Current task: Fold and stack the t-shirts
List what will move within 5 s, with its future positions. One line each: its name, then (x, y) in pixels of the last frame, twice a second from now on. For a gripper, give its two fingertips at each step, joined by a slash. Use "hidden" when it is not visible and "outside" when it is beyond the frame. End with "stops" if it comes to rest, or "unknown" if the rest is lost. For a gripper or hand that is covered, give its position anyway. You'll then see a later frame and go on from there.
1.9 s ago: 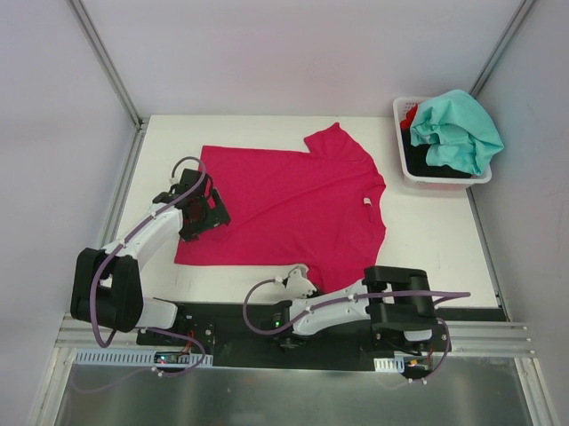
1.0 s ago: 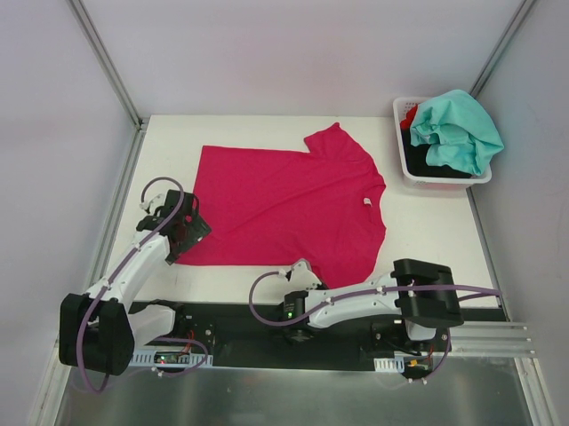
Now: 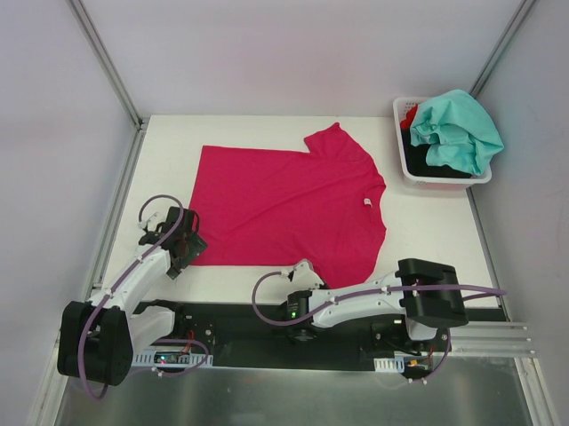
robot's left gripper: (178, 269)/(198, 251) (177, 268)/(190, 254) (176, 267)/(185, 256) (174, 264)/(179, 257) (175, 261)/(176, 261) (176, 263)/(176, 263) (175, 259)/(175, 259) (170, 256)/(171, 255) (170, 252)/(171, 252) (171, 249)/(171, 248) (169, 231)/(169, 230)
robot's right gripper: (340, 301)/(340, 301) (339, 300)/(340, 300) (340, 301)/(340, 301) (340, 303)/(340, 302) (342, 304)/(342, 304) (351, 290)/(352, 290) (355, 283)/(356, 283) (365, 277)/(365, 277) (369, 269)/(370, 268) (376, 249)/(376, 249) (380, 237)/(380, 237)

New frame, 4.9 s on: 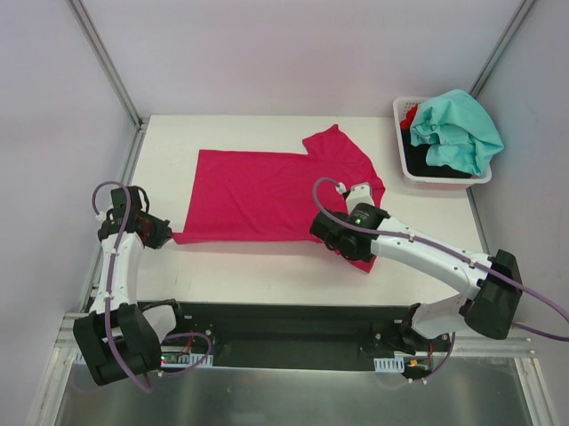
robot's left gripper: (169, 235)/(169, 234) (168, 219)/(168, 218) (174, 206)/(175, 205) (187, 198)/(188, 198) (188, 196)/(188, 195) (191, 193)/(192, 192) (195, 197)/(195, 197) (194, 191)/(196, 189) (194, 198)/(213, 176) (218, 226)/(243, 211) (207, 223)/(234, 208)
robot's right gripper: (381, 239)/(382, 239) (373, 236)/(373, 236) (374, 226)/(374, 226) (371, 214)/(371, 214) (363, 212)/(363, 212) (365, 206)/(365, 206) (362, 206)/(362, 206) (357, 194)/(361, 192) (346, 191)/(366, 183) (346, 223)/(368, 223) (343, 232)/(364, 232)

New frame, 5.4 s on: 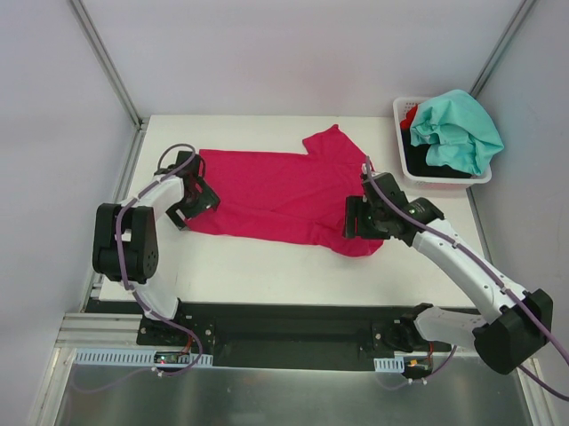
robot's left gripper: (188, 227)/(213, 210) (178, 235)/(200, 216) (172, 236)/(190, 214) (182, 225)/(189, 215) (183, 227)/(192, 214) (172, 231)/(187, 213) (189, 224)/(202, 206) (194, 224)/(207, 207) (194, 223)/(207, 207) (193, 224)/(206, 207) (188, 227)/(201, 210)
robot's right gripper: (344, 233)/(365, 234) (344, 237)/(364, 238) (343, 242)/(363, 242) (343, 244)/(362, 244) (343, 245)/(362, 245) (342, 246)/(360, 246) (342, 248)/(360, 247) (336, 252)/(354, 252) (324, 245)/(340, 244) (332, 245)/(349, 245) (339, 242)/(358, 242)

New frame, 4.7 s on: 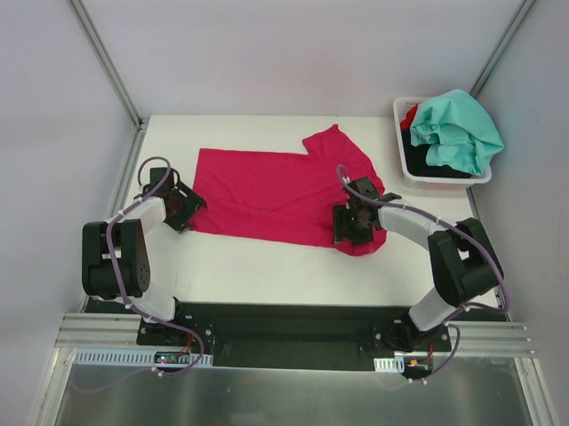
robot's left gripper: (190, 225)/(204, 208) (188, 228)/(201, 210) (187, 229)/(201, 212) (183, 220)/(198, 202) (201, 209)/(220, 195) (194, 213)/(214, 200) stops
robot's right gripper: (334, 243)/(352, 243) (342, 243)/(360, 242) (347, 245)/(366, 244) (345, 229)/(365, 227) (325, 218)/(342, 218) (317, 217)/(332, 218) (324, 215)/(340, 217) (328, 218)/(344, 220) (326, 218)/(341, 220) (322, 219)/(337, 221) (312, 202)/(327, 204)

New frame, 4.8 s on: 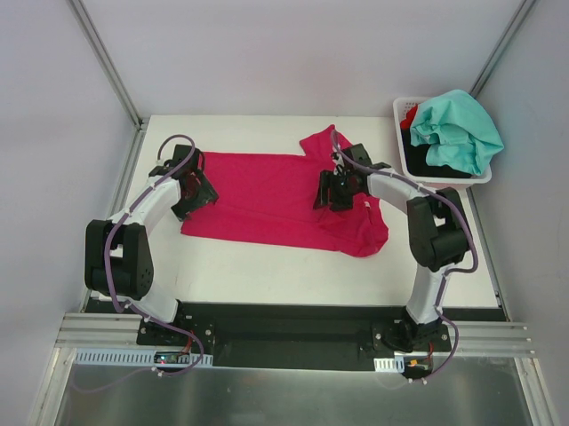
robot's right gripper: (314, 208)/(329, 210) (310, 201)/(324, 203) (315, 200)/(330, 201) (332, 211)/(348, 212) (325, 219)/(340, 220) (321, 211)/(336, 212) (319, 212)/(334, 213) (315, 203)/(329, 204) (311, 206)/(325, 208) (321, 210)/(336, 211) (326, 211)/(342, 212)

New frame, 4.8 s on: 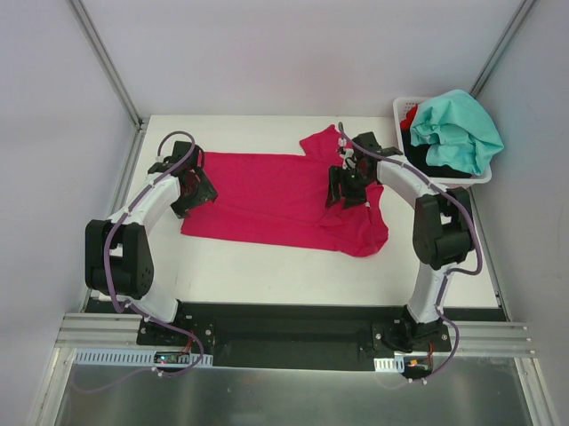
robot's left gripper: (190, 214)/(211, 201) (190, 214)/(211, 202) (190, 214)/(211, 202) (190, 215)/(211, 202) (190, 215)/(211, 203) (189, 215)/(210, 203) (188, 212)/(209, 201) (196, 213)/(218, 202) (265, 210)/(284, 203) (312, 195)/(326, 190) (320, 198)/(332, 191)
robot's right gripper: (327, 207)/(343, 208) (326, 218)/(341, 219) (322, 221)/(336, 223) (318, 213)/(332, 215) (317, 212)/(331, 214) (309, 208)/(322, 211) (303, 201)/(316, 203) (315, 197)/(330, 198) (350, 218)/(366, 219) (357, 225)/(374, 227) (360, 225)/(377, 227)

